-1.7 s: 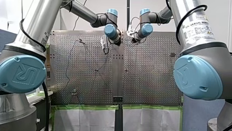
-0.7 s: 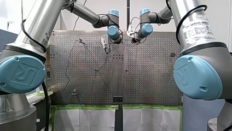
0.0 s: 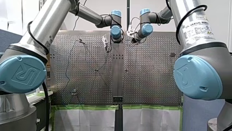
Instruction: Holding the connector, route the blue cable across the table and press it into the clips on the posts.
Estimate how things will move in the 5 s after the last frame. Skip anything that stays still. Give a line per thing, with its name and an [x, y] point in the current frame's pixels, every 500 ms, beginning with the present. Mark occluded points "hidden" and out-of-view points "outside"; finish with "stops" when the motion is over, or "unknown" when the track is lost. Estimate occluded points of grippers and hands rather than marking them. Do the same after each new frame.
thin blue cable with connector: [88, 63] [88, 63] [88, 63] [88, 64] [89, 64] [90, 65] [92, 65] [94, 66] [95, 66] [95, 67] [97, 67]
robot's left gripper: [118, 40] [118, 40] [117, 42] [116, 47] [118, 52] [119, 58] [120, 70] [119, 73] [121, 71] [121, 71] [118, 71]
robot's right gripper: [133, 41] [133, 41] [132, 41] [133, 48] [134, 56] [137, 63] [138, 64] [138, 69] [140, 70] [141, 71] [144, 70]

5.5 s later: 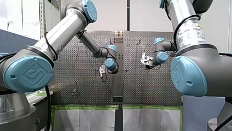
robot's left gripper: [116, 71] [116, 72] [119, 69] [125, 69] [134, 68] [139, 73] [140, 68] [137, 65] [138, 70] stops
robot's right gripper: [147, 67] [146, 67] [147, 67] [149, 68] [150, 66] [151, 64] [150, 63] stops

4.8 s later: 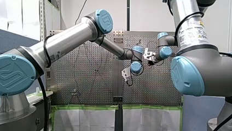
thin blue cable with connector: [101, 67] [101, 65] [102, 63] [102, 62] [103, 61] stops
robot's left gripper: [137, 70] [135, 65] [134, 55] [135, 45] [136, 44] [135, 43] [132, 44] [132, 44] [133, 46] [134, 46] [135, 40]
robot's right gripper: [149, 63] [148, 57] [149, 49] [150, 43] [150, 41] stops

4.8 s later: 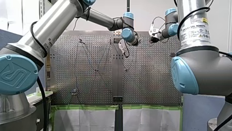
robot's left gripper: [136, 43] [130, 36] [125, 29] [122, 35] [122, 41] [121, 45] [120, 50] [118, 60] [117, 68] [112, 77] [110, 79]

